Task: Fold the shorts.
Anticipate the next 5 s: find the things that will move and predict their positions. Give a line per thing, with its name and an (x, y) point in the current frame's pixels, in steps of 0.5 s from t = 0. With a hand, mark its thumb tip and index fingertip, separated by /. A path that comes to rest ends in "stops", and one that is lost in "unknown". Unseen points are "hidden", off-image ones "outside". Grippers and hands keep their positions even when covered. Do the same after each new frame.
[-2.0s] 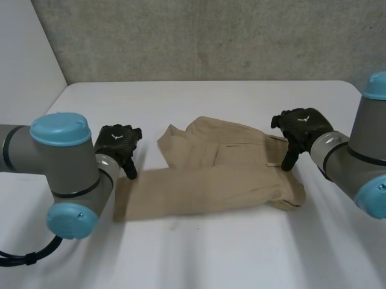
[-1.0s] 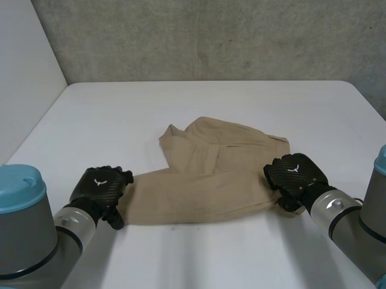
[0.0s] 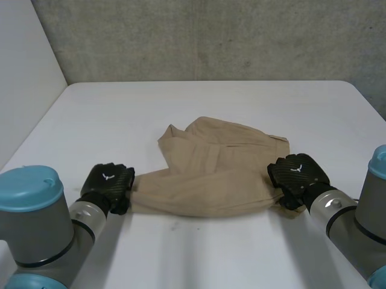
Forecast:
khaki shorts: (215, 175) (216, 166) (217, 150) (235, 119) (267, 105) (258, 134) (249, 179) (249, 179) (249, 179) (249, 177) (252, 174)
left robot hand: (125, 206)/(130, 188) (109, 165)/(112, 146) (79, 83)/(79, 61) outside (107, 105)/(110, 67) (153, 181)/(160, 146) (172, 192)/(177, 159) (174, 188)/(178, 157) (174, 182)/(177, 153) (168, 179)/(170, 149) (177, 181)/(178, 151)
right robot hand: (282, 202)/(274, 184) (301, 169)/(291, 150) (336, 87)/(328, 63) (339, 27)/(335, 12) (303, 44)/(297, 27) (283, 73)/(274, 51) (262, 84)/(246, 47) (285, 170)/(277, 126) (279, 195)/(276, 162) (285, 173)/(282, 152) (285, 153)/(282, 134)

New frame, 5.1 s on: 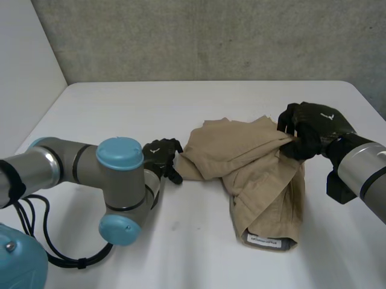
khaki shorts: (253, 173) (243, 131) (229, 143) (215, 108) (211, 66) (211, 167) (209, 196) (206, 197) (204, 198) (201, 197) (197, 196)
left robot hand: (179, 181)/(181, 152) (128, 83)/(127, 61) (115, 75)/(115, 57) (122, 106)/(125, 89) outside (119, 216)/(124, 199) (125, 235)/(136, 215) (156, 187)/(171, 161) (173, 158)/(188, 135) (159, 161)/(172, 143) (138, 169)/(152, 149)
right robot hand: (285, 149)/(282, 131) (320, 119)/(312, 94) (320, 123)/(306, 98) (309, 88)/(296, 70) (295, 81)/(286, 66) (279, 210)/(261, 187) (291, 247)/(269, 221) (288, 243)/(267, 218) (286, 240)/(267, 215) stops

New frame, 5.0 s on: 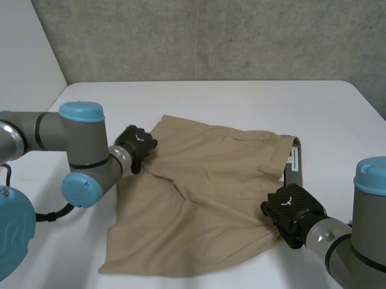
khaki shorts: (197, 196) (199, 192) (201, 191) (205, 188) (213, 187) (217, 195) (228, 182) (228, 182) (232, 184) (252, 194) (232, 196)
left robot hand: (138, 169)/(152, 149) (119, 181)/(128, 158) (118, 282)/(136, 235) (118, 257)/(126, 235) (110, 202)/(118, 183) (144, 149)/(152, 132) (168, 142)/(184, 105) (157, 162)/(172, 110) (151, 188)/(163, 136) (137, 188)/(147, 132) (133, 185)/(144, 128)
right robot hand: (286, 239)/(267, 214) (281, 216)/(270, 196) (285, 202)/(277, 182) (299, 213)/(286, 192) (319, 220)/(299, 196) (317, 194)/(300, 173) (306, 157)/(296, 122) (319, 204)/(308, 158) (325, 208)/(319, 186) (337, 171)/(322, 149) (237, 224)/(199, 196)

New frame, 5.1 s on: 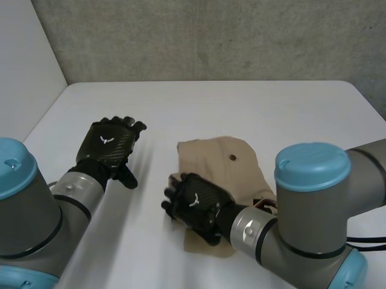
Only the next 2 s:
khaki shorts: (226, 196) (236, 179) (238, 190) (239, 191) (239, 193)
left robot hand: (133, 185)/(144, 127) (199, 163)/(204, 103) (202, 169)/(210, 113) (217, 168)/(227, 128) (213, 170)/(220, 152)
right robot hand: (211, 240)/(168, 211) (260, 161)/(244, 104) (272, 186)/(257, 145) (299, 184)/(285, 141) (302, 184)/(288, 141)

